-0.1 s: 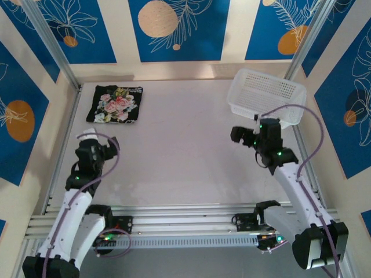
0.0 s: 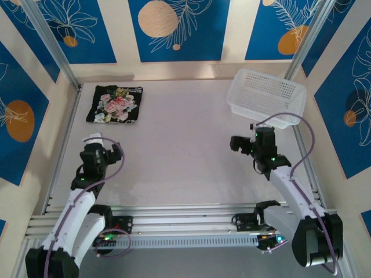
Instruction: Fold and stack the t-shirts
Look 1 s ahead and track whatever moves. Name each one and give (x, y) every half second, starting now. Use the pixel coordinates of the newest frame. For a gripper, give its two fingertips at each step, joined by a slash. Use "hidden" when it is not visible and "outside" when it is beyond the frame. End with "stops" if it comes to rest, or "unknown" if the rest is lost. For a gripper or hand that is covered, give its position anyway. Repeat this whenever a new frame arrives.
robot's left gripper: (93, 150)/(114, 145) (102, 143)/(122, 140) (106, 137)/(126, 136)
robot's right gripper: (235, 138)/(256, 140) (236, 133)/(255, 133) (235, 130)/(254, 130)

